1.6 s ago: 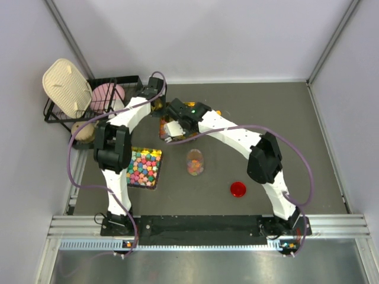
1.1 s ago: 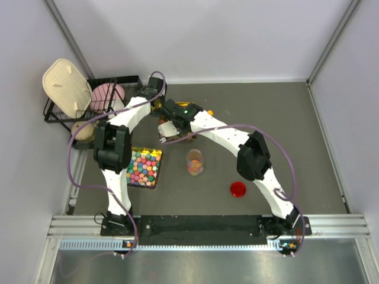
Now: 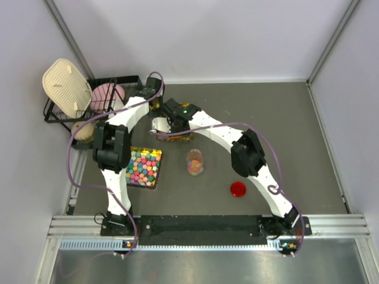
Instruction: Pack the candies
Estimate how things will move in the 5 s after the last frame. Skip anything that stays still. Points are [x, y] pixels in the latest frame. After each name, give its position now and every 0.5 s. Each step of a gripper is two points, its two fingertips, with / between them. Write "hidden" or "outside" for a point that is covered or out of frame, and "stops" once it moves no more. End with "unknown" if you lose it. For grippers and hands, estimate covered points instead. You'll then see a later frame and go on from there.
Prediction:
yellow scoop: [177, 128] [182, 129] [187, 130] [197, 124] [205, 120] [211, 128] [217, 140] [224, 152] [221, 153] [219, 153] [218, 153]
robot's right gripper: [185, 133]/[185, 130] [187, 135]/[188, 131] [190, 133]/[191, 130] [199, 128]/[200, 124] [205, 122]/[207, 118] [226, 146]/[227, 142] [230, 154]/[230, 149] [230, 152]/[230, 148] stops

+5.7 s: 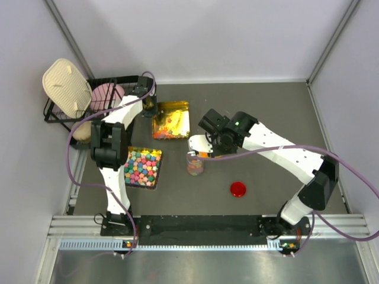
gold square tin: [171, 120] [171, 120] [171, 120] [171, 120] [173, 119] [176, 118] [176, 115] [177, 116] [174, 119] [175, 121] [175, 123]
yellow scoop: [217, 153] [215, 153] [215, 151] [214, 145] [212, 126] [204, 117] [201, 115] [196, 118] [190, 116] [185, 119] [183, 124]
robot's left gripper: [154, 117]/[154, 117] [154, 117]/[154, 117] [154, 117]/[154, 117] [154, 117]/[154, 117] [156, 117]/[156, 117] [161, 118]/[161, 118] [161, 109]/[161, 109] [160, 109]/[160, 109] [155, 116]/[155, 116] stops
robot's right gripper: [229, 149]/[228, 145] [228, 149]/[227, 144] [229, 147]/[228, 143] [228, 145]/[227, 141] [224, 128]/[224, 123] [217, 116]/[217, 112] [215, 110]/[216, 105] [210, 112]/[210, 107] [202, 114]/[200, 110] [194, 114]/[192, 110] [190, 119]/[188, 116]

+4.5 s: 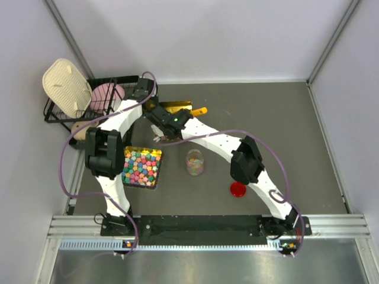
yellow scoop: [184, 119] [183, 125] [187, 128] [183, 127] [180, 130] hidden [179, 137] [183, 132] [188, 123] [198, 123] [209, 120]
robot's right gripper: [192, 114]/[190, 111] [191, 120]/[189, 117] [196, 126]/[194, 123] [188, 126]/[186, 123] [181, 134]/[180, 130] [178, 140]/[178, 136] [183, 140]/[184, 136] [187, 136]/[188, 133] [191, 126]/[192, 123] [203, 127]/[204, 123] [213, 125]/[215, 122]

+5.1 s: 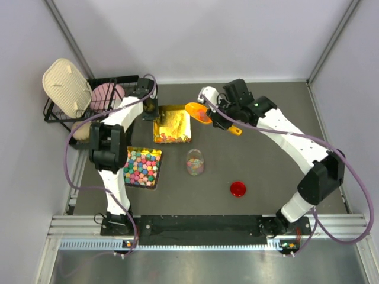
yellow scoop: [212, 119] [220, 135] [220, 148] [219, 149] [217, 150] [216, 151] [213, 141] [210, 128] [212, 125] [214, 115] [224, 110]
orange star candy: hidden hidden hidden hidden hidden [231, 197] [242, 209] [246, 212] stops
robot's left gripper: [155, 121]/[155, 121] [156, 122]/[156, 122] [156, 122]/[156, 122] [156, 122]/[156, 122] [157, 122]/[157, 122] [157, 122]/[157, 122] [157, 122]/[157, 122] [157, 122]/[157, 122] [157, 120]/[158, 119] [153, 112]/[161, 111] [154, 97]/[170, 96]
robot's right gripper: [215, 124]/[216, 121] [225, 138]/[225, 134] [229, 146]/[229, 142] [230, 148]/[229, 143] [230, 146]/[229, 142] [228, 143]/[227, 139] [227, 143]/[225, 138] [220, 126]/[220, 121] [217, 127]/[217, 122] [218, 117]/[220, 113] [227, 111]/[230, 108]

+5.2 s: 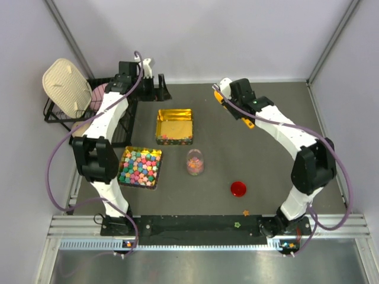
yellow scoop: [233, 109] [246, 109] [249, 112] stops
red jar lid: [238, 189] [238, 189] [238, 189] [238, 189] [238, 189] [238, 189] [238, 189] [238, 189] [241, 185] [245, 177] [246, 152]
robot's left gripper: [155, 98]/[171, 98] [154, 105]/[170, 108] [154, 111]/[169, 115] [153, 117]/[167, 124] [154, 130]/[165, 141] [170, 148]/[176, 163] [184, 157]/[187, 174] [186, 159]/[190, 176] [186, 157]/[191, 174] [187, 157]/[192, 174] [192, 160]/[196, 173]
robot's right gripper: [235, 112]/[238, 109] [247, 111]/[250, 109] [250, 116]/[253, 114] [250, 120]/[253, 118] [248, 123]/[257, 118] [252, 128]/[261, 119] [248, 166]/[252, 157] [241, 181]/[244, 173] [242, 182]/[243, 178] [248, 172]/[248, 172] [251, 145]/[251, 145]

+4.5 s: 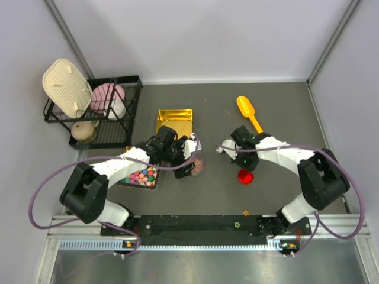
clear candy jar: [195, 162] [199, 161] [210, 155] stops
red jar lid: [245, 176] [246, 150] [248, 136] [245, 133] [239, 132] [223, 135] [219, 131] [215, 132] [216, 137] [216, 137] [206, 134]
robot's left gripper: [187, 157]/[192, 174] [193, 160]/[196, 173] [205, 154]/[208, 166] [204, 149]/[209, 166] [200, 137]/[204, 157] [191, 115]/[196, 136] [189, 101]/[186, 124] [214, 131]/[203, 145] [220, 139]/[217, 143] [218, 141]/[217, 143] [210, 136]/[210, 138]
robot's right gripper: [249, 170]/[249, 170] [251, 144]/[251, 144] [255, 128]/[255, 128] [255, 126]/[255, 126] [245, 127]/[245, 127] [227, 130]/[227, 130] [222, 124]/[222, 124] [218, 128]/[218, 128] [217, 133]/[217, 133] [218, 133]/[218, 133] [228, 124]/[236, 111]

